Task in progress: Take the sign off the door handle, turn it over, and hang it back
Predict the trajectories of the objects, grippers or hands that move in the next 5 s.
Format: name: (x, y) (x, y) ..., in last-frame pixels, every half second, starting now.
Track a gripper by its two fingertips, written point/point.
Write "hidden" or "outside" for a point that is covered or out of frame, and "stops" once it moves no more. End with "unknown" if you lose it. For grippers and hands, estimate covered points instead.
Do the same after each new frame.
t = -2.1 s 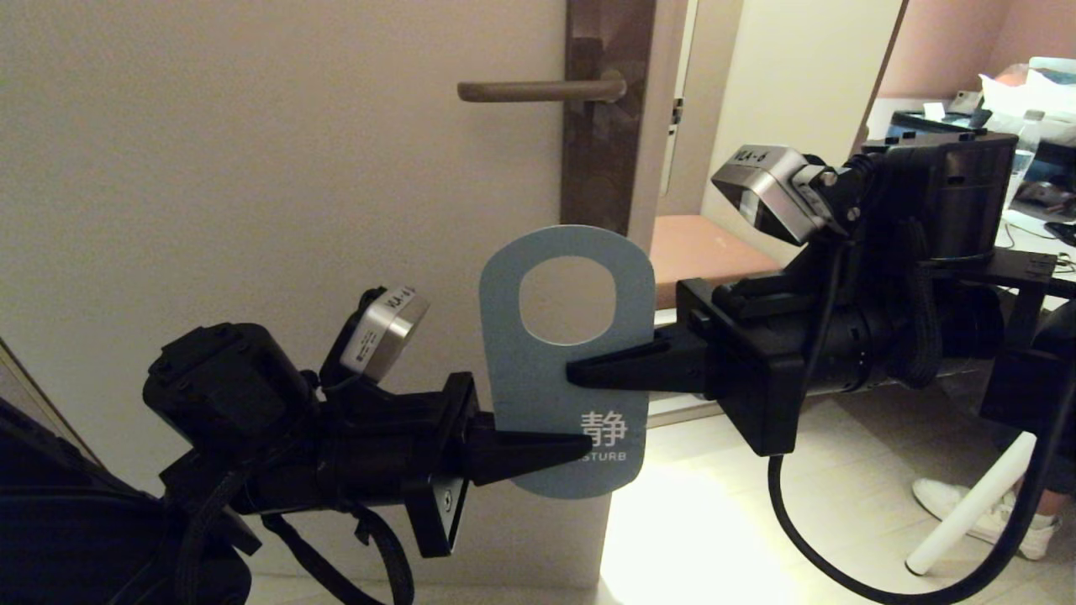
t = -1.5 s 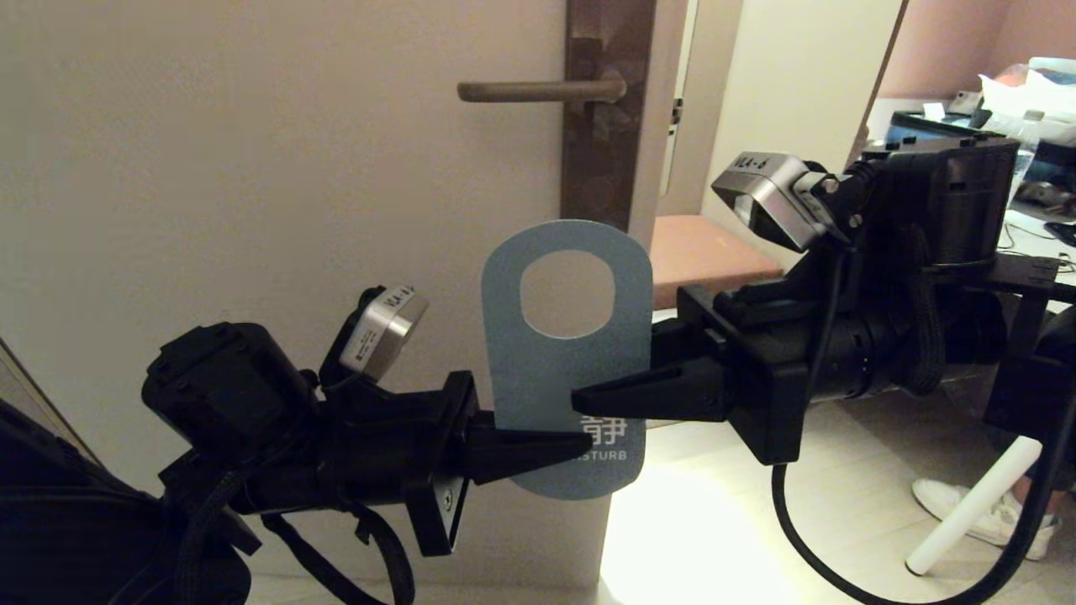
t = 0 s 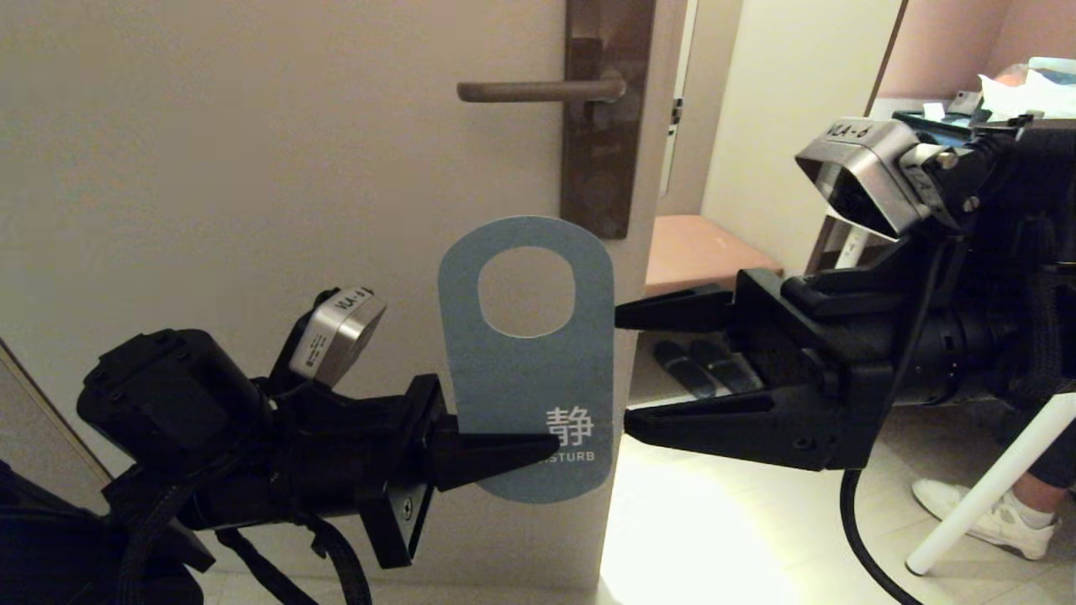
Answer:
double-sided door hanger sign: (528, 356) (513, 347) (508, 343) (506, 340) (503, 338) (502, 339) (504, 341) (503, 335) (502, 329) (498, 320) (461, 285)
robot's left gripper: (564, 458)/(564, 462) (547, 444)/(547, 448) (545, 442)/(546, 446) (545, 439)/(545, 443) (543, 440)/(543, 444) (544, 442)/(544, 445) (544, 441)/(544, 445) (545, 439)/(545, 442) (545, 433)/(546, 436) (542, 411)/(543, 414) (510, 370)/(511, 373)
robot's right gripper: (631, 411)/(615, 315) (684, 410)/(663, 329) (701, 354)/(700, 351) (801, 292)/(801, 291) (954, 383)/(956, 382) (990, 532)/(991, 531) outside outside outside outside outside

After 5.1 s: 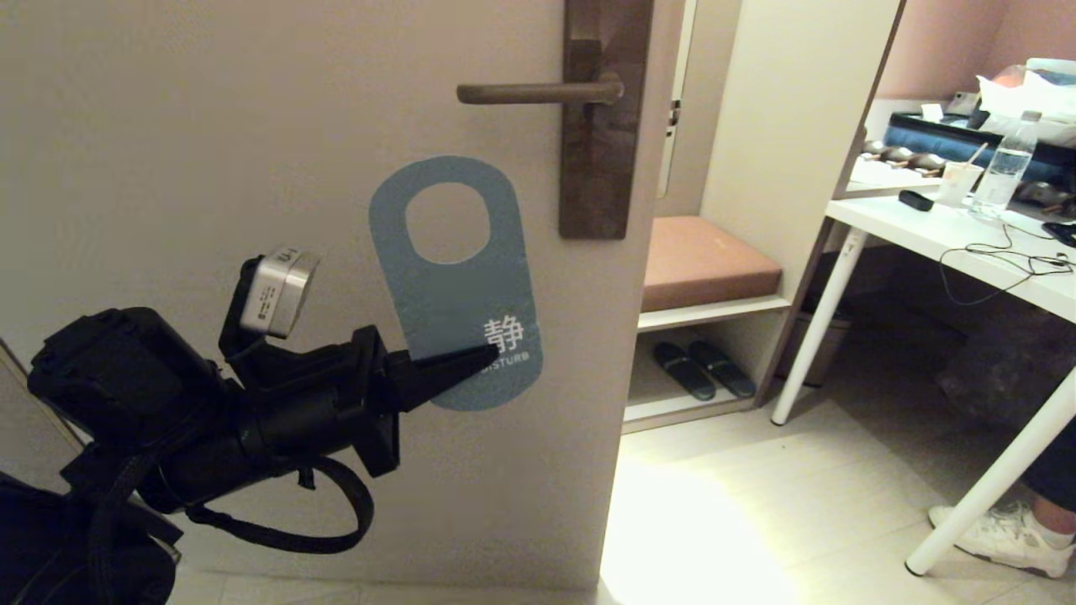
double-sided door hanger sign: (456, 281) (401, 252) (334, 229) (285, 219) (273, 210) (272, 202) (274, 194) (274, 175) (276, 154) (293, 153) (307, 147)
robot's left gripper: (503, 365)/(504, 367) (456, 330)/(457, 332) (393, 302)/(394, 304) (352, 289)/(354, 290) (335, 280)/(337, 281) (331, 275)/(333, 276) (328, 261)/(330, 262) (317, 254)/(320, 255) (328, 234)/(330, 236) (333, 234)/(335, 235) (336, 228)/(338, 230)

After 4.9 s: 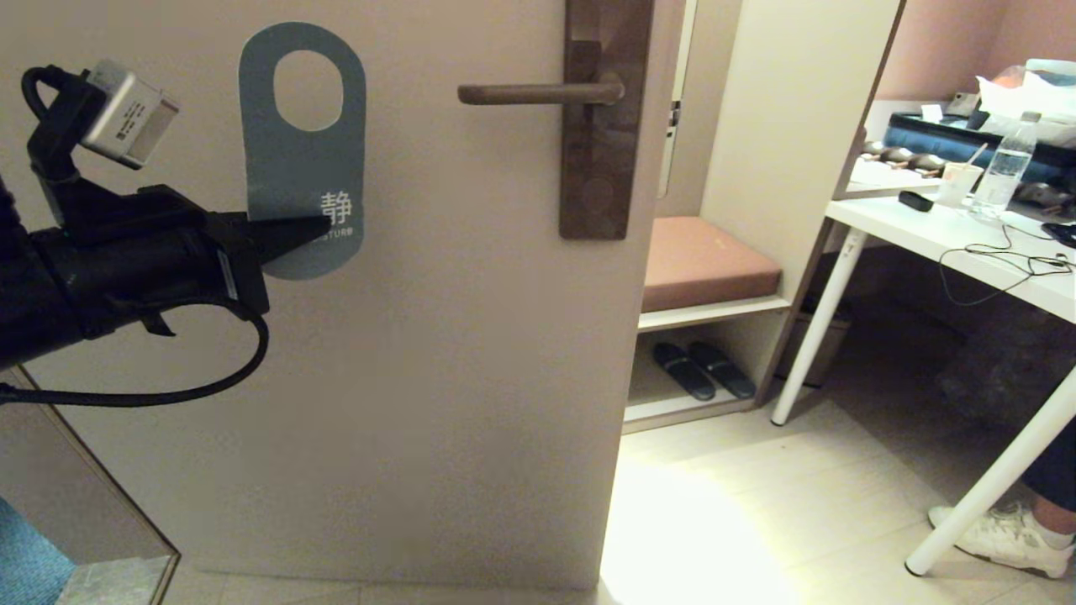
double-sided door hanger sign: (304, 150) (326, 131) (340, 141) (362, 136) (388, 125) (405, 123) (416, 126) (427, 128) (442, 136) (460, 145) (484, 147)
robot's left gripper: (336, 230)/(338, 232) (353, 214)/(356, 215) (363, 220)/(366, 222) (383, 211)/(386, 213) (409, 200)/(412, 201) (421, 199)/(423, 200) (435, 199)/(437, 200) (442, 196)/(445, 197) (456, 205)/(459, 207) (466, 206)/(469, 207) (483, 208)/(486, 209)

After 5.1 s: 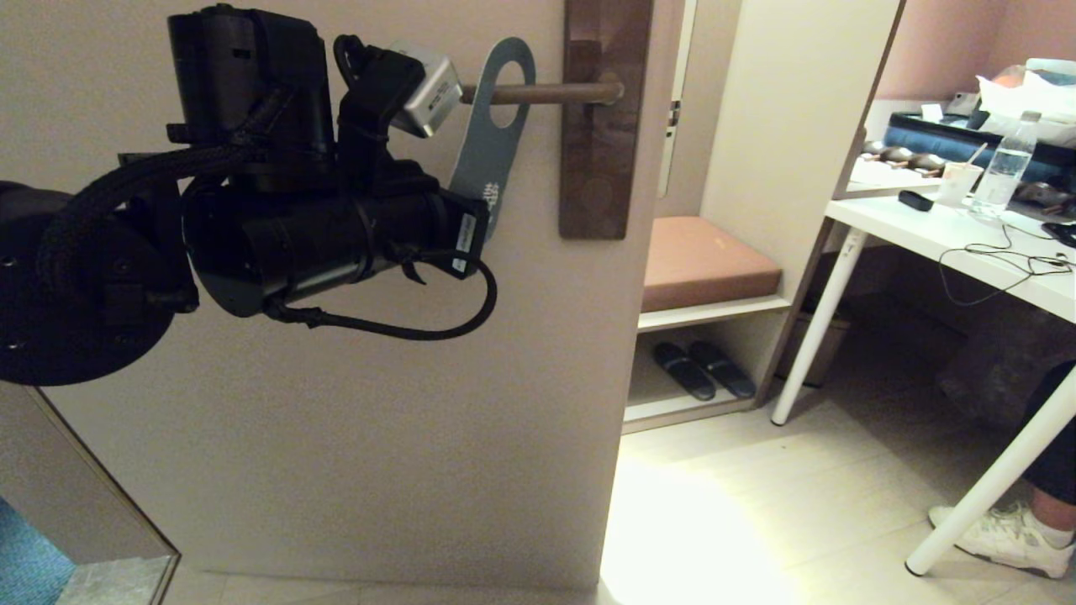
double-sided door hanger sign: (491, 148) (510, 154) (524, 145) (538, 144) (552, 146) (554, 144) (562, 154) (561, 165) stops
robot's left gripper: (492, 210)/(495, 211) (515, 218)/(518, 219) (524, 217)/(527, 218) (545, 203)/(548, 205) (556, 205)/(559, 206) (559, 204)/(562, 206) (574, 219)/(577, 220) (570, 218)/(592, 226) (544, 204)/(618, 232) (510, 185)/(611, 216) (441, 182)/(546, 213)

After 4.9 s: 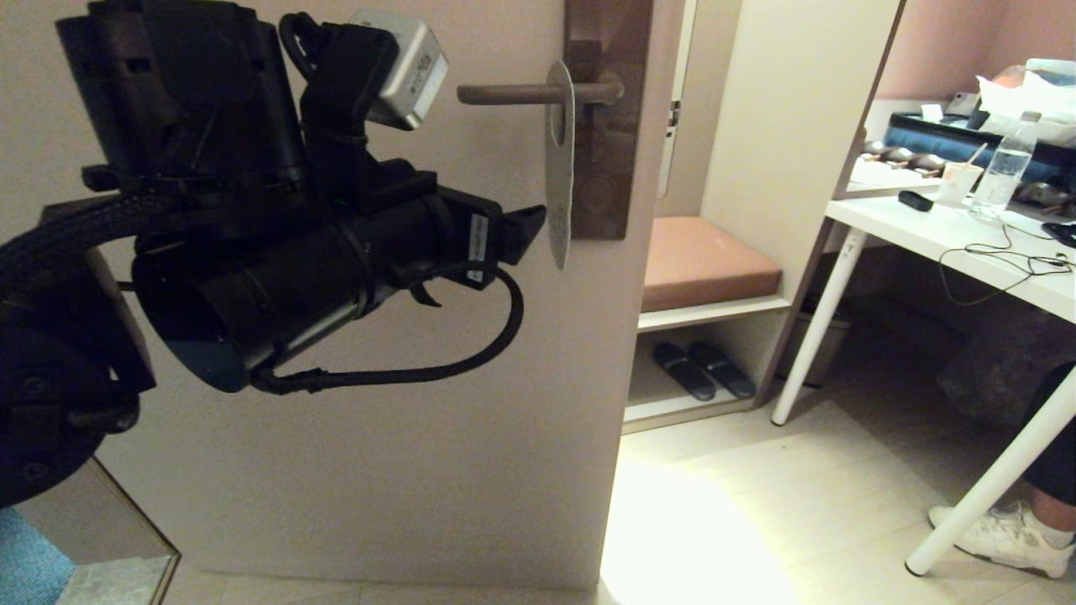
double-sided door hanger sign: (560, 165) (561, 165) (560, 165) (557, 165) (567, 165) (579, 162) (593, 163) (605, 161) stops
robot's left gripper: (447, 184)/(556, 217) (454, 179)/(500, 191) (506, 175)/(508, 175) (553, 161)/(556, 161) (585, 176)/(588, 176) (601, 167)/(603, 168) (623, 176)/(626, 177) (639, 174)/(642, 174) stops

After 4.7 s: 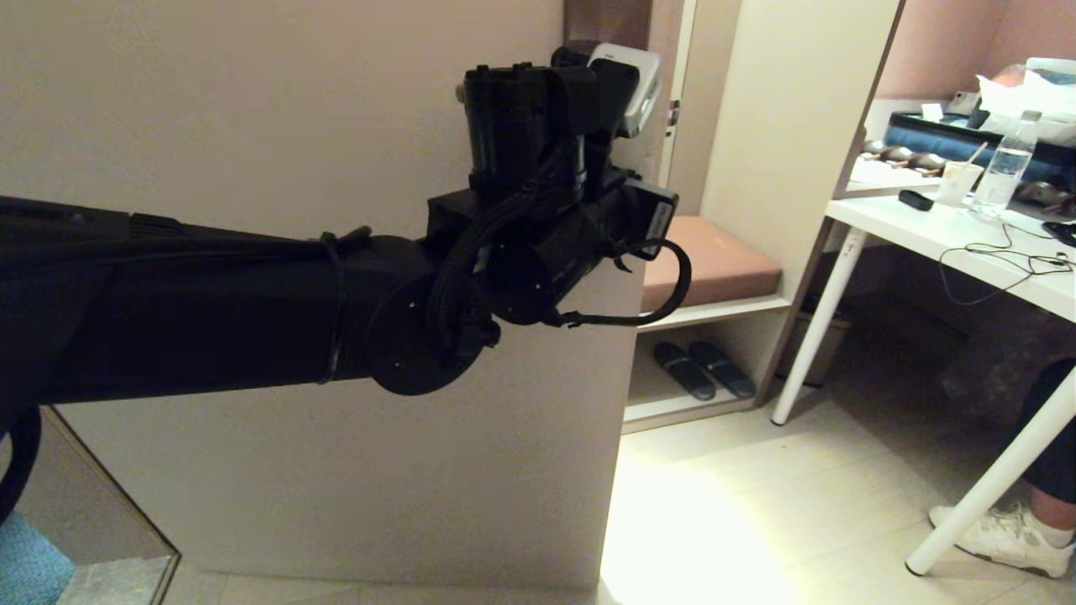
robot's left gripper: (651, 183)/(653, 183) (635, 186)/(638, 187) (584, 217)/(586, 218) (435, 230)/(437, 230) (314, 252)/(316, 252) (234, 330)/(236, 330) (121, 487)/(124, 487) outside outside outside outside

